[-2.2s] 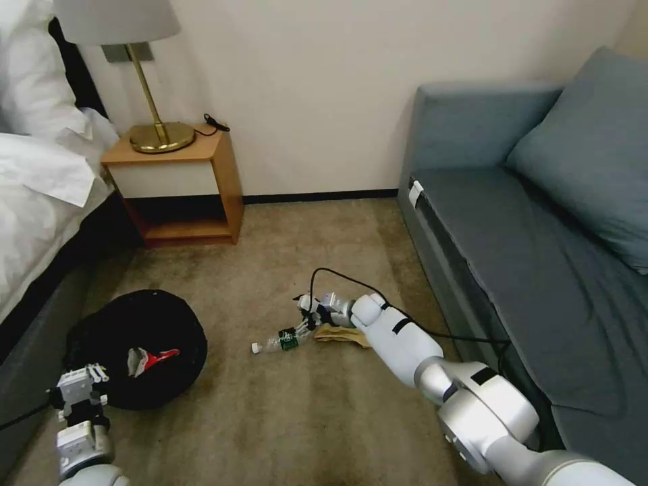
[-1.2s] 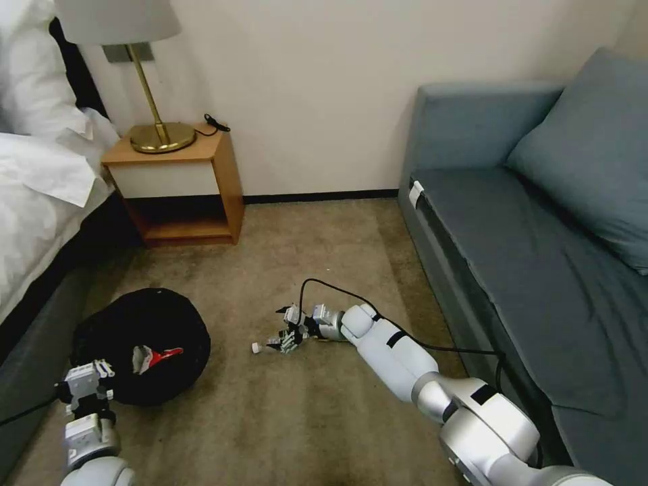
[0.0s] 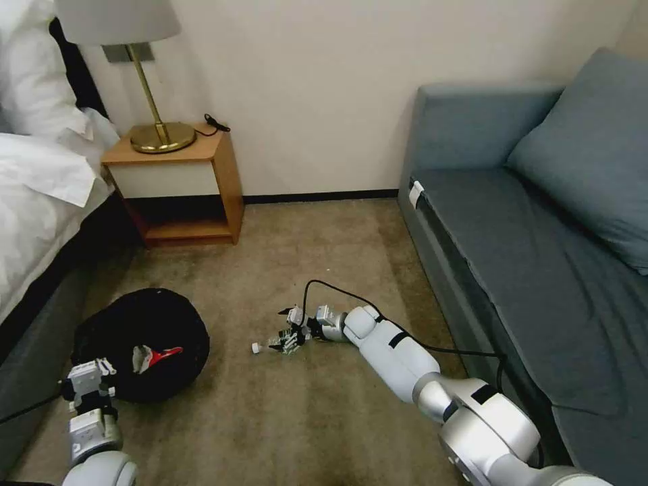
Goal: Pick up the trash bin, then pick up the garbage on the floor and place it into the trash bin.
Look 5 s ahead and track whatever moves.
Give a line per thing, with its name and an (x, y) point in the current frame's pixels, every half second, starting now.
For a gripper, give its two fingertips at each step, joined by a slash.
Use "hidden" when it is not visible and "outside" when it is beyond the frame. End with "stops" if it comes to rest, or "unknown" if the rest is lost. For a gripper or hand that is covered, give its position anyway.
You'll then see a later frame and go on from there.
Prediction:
plastic bottle with green label: (282, 341) (282, 348) (281, 355) (280, 362) (279, 370) (278, 379) (277, 384) stops
crumpled brown paper: (344, 334) (345, 341) (345, 347) (345, 354) (347, 362) (348, 370) stops
robot's right gripper: (280, 313)/(271, 345) (281, 299)/(268, 329) (271, 314)/(260, 347) (270, 319)/(260, 352) (271, 326)/(262, 360) (272, 329)/(264, 364) (266, 342)/(262, 379) (275, 358)/(275, 396) (281, 362)/(281, 398) (289, 368)/(289, 399) (285, 378)/(285, 392)

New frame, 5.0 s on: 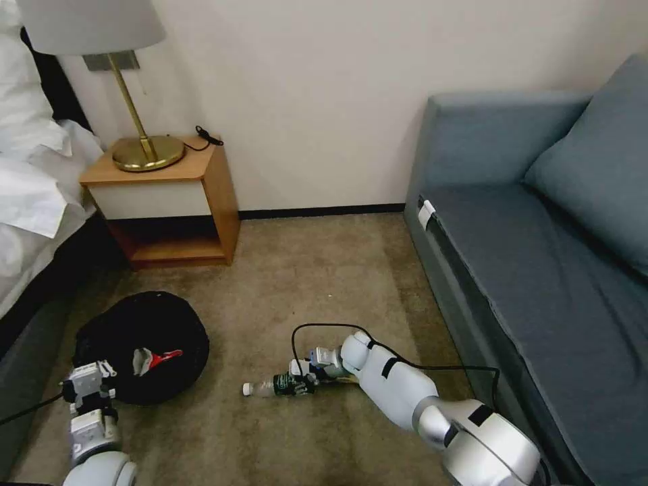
trash bin with black liner: (143, 347) (141, 350) (153, 342) (156, 337) (164, 339) (169, 340) (167, 339) (165, 338) (165, 341) stops
plastic bottle with green label: (276, 386) (265, 355) (222, 298) (172, 321) (184, 324) (186, 321) (175, 340) (164, 359) (161, 369) stops
red and silver wrapper: (155, 360) (153, 362) (165, 353) (169, 347) (176, 350) (180, 350) (179, 351) (178, 352) (178, 355) stops
robot's left gripper: (89, 347)/(93, 346) (87, 348)/(91, 347) (99, 340)/(103, 339) (102, 334)/(106, 333) (111, 337)/(115, 336) (116, 336)/(120, 335) (110, 338)/(114, 337) (107, 336)/(111, 335) (110, 339)/(114, 338) stops
robot's right gripper: (285, 378)/(285, 392) (272, 351)/(271, 362) (231, 297)/(226, 308) (187, 323)/(180, 334) (197, 328)/(191, 339) (203, 317)/(189, 341) (207, 314)/(192, 355) (292, 341)/(291, 379) (329, 358)/(329, 393) (339, 359)/(337, 382) (335, 368)/(335, 372)

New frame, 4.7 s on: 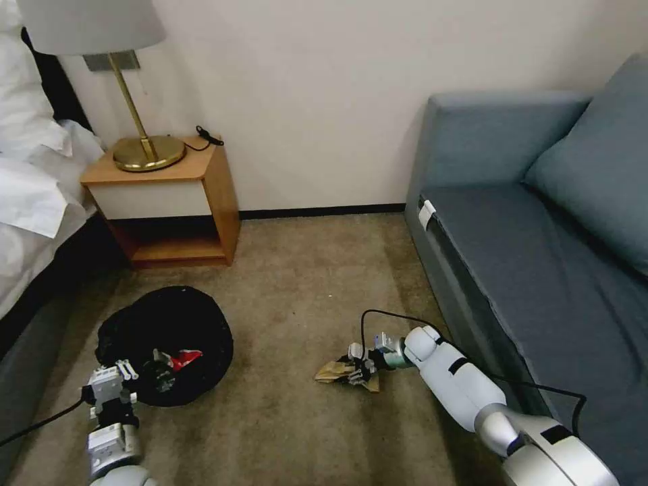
trash bin with black liner: (166, 346) (166, 346) (165, 350) (171, 342) (176, 338) (177, 340) (178, 342) (179, 343) (180, 344) (182, 345) (180, 331)
plastic bottle with green label: (161, 374) (161, 374) (160, 378) (167, 370) (172, 367) (174, 369) (175, 372) (177, 373) (180, 373) (182, 374) (185, 359)
crumpled brown paper: (348, 375) (341, 375) (301, 340) (234, 315) (194, 303) (191, 312) (189, 321) (188, 329) (187, 335) (185, 341) (193, 336)
red and silver wrapper: (179, 359) (179, 359) (178, 363) (185, 355) (189, 351) (190, 353) (191, 356) (193, 357) (197, 359) (200, 360) (205, 347)
robot's left gripper: (111, 343)/(115, 342) (112, 344)/(116, 342) (113, 346)/(116, 345) (118, 339)/(122, 338) (122, 334)/(126, 333) (124, 337)/(128, 336) (123, 340)/(127, 339) (124, 341)/(128, 340) (128, 347)/(132, 346) (131, 346)/(134, 345) (123, 349)/(125, 347)
robot's right gripper: (338, 364)/(337, 378) (330, 368)/(330, 368) (291, 330)/(291, 330) (216, 285)/(216, 285) (181, 294)/(181, 294) (179, 318)/(178, 318) (186, 316)/(174, 332) (205, 306)/(180, 343) (204, 308)/(186, 350) (220, 292)/(209, 335) (260, 237)/(236, 267)

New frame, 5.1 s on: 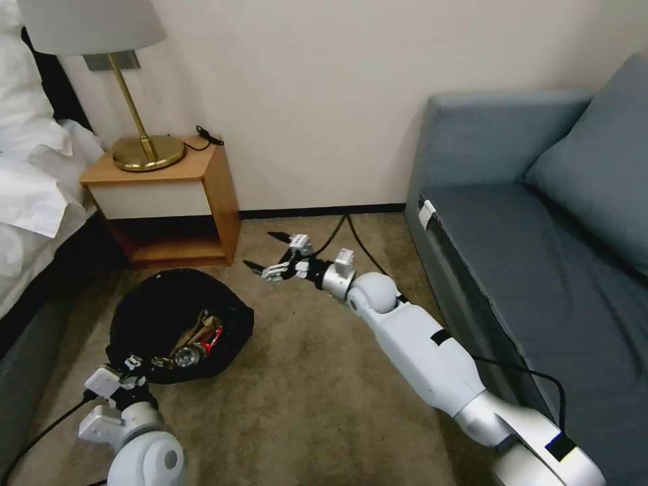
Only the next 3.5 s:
red and silver wrapper: (207, 344) (206, 336) (206, 329) (206, 322) stops
robot's left gripper: (125, 351)/(127, 348) (136, 355)/(138, 353) (139, 360)/(147, 346) (88, 324)/(123, 294) (87, 291)/(144, 274) (117, 301)/(172, 287) stops
robot's right gripper: (271, 233)/(246, 261) (291, 236)/(265, 261) (303, 241)/(278, 264) (332, 226)/(300, 240) (377, 254)/(340, 252) (385, 275)/(347, 269) stops

